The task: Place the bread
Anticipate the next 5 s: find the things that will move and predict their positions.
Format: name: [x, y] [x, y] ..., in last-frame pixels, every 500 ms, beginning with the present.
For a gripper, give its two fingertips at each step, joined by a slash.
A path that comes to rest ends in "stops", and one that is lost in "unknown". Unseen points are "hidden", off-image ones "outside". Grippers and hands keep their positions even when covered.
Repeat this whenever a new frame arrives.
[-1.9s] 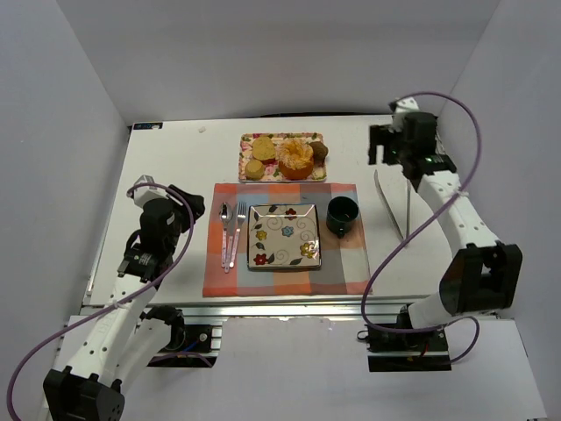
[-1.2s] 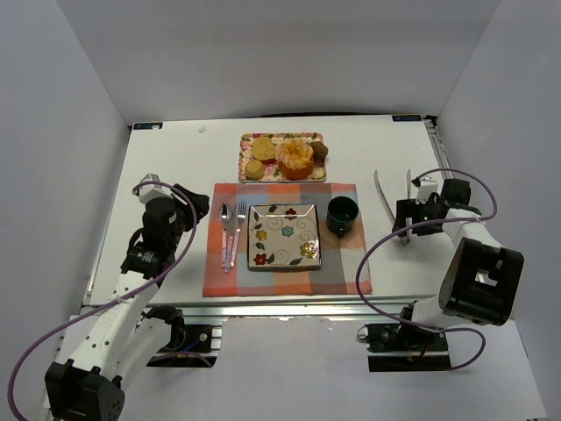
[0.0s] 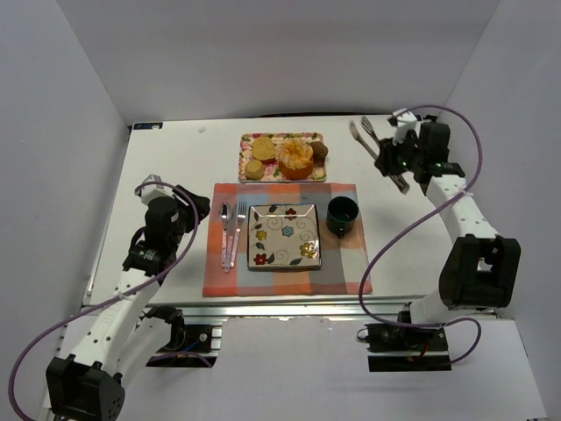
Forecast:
metal tongs: [379, 153] [325, 146] [299, 155] [288, 160] hidden hidden [284, 151] [274, 160] stops
robot's left gripper: [194, 209]/[207, 199] [192, 209]/[205, 198] [189, 212]/[202, 201] [189, 216]/[202, 206] stops
robot's right gripper: [375, 163]/[386, 158] [317, 150]/[327, 140] [293, 164]/[297, 151] [291, 162]/[292, 152] [295, 166]/[296, 156] [293, 164]/[294, 153] [280, 148]/[284, 139] [269, 168]/[274, 161] [269, 166]/[275, 159] [268, 171]/[275, 163] [268, 167]/[274, 159]

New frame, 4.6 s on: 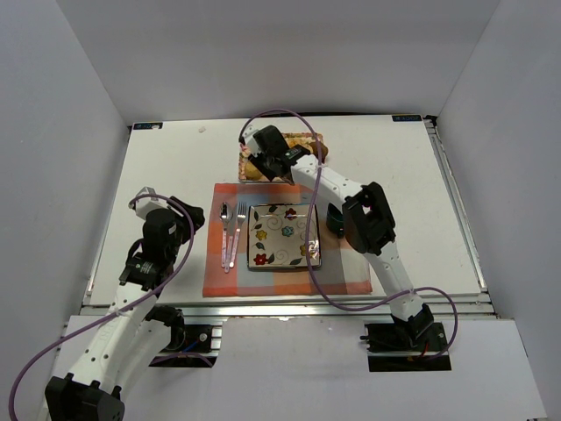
robot's right gripper: [268, 171]/[275, 163] [268, 167]/[274, 160] [277, 154]/[282, 144] [288, 161]/[289, 150] [287, 166]/[287, 154] [289, 167]/[289, 157] [291, 168]/[291, 157] [293, 165]/[292, 154] [291, 167]/[290, 156] [291, 170]/[290, 161] [288, 166]/[288, 161]

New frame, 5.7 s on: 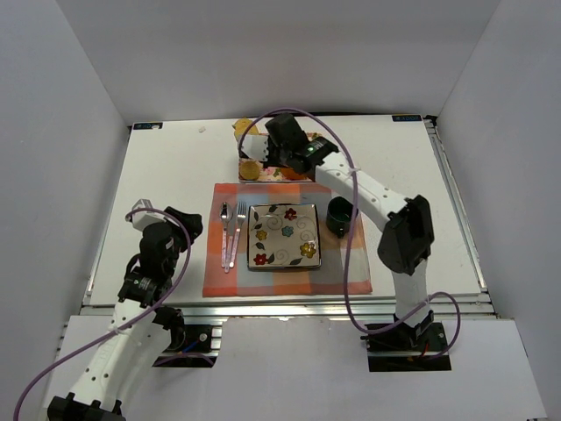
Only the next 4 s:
metal tongs: [276, 151] [297, 199] [314, 235] [317, 238] [333, 222] [404, 176] [406, 201] [398, 213] [397, 213]
yellow bread slice: [246, 133] [260, 188] [277, 228] [281, 234] stops
robot's right gripper: [284, 153]/[284, 148] [314, 211]/[314, 205] [330, 240]/[330, 235] [332, 246]/[331, 233] [328, 211]/[329, 207] [405, 187]/[409, 186] [398, 209]/[406, 210] [390, 215]/[414, 215] [404, 171]/[432, 169]

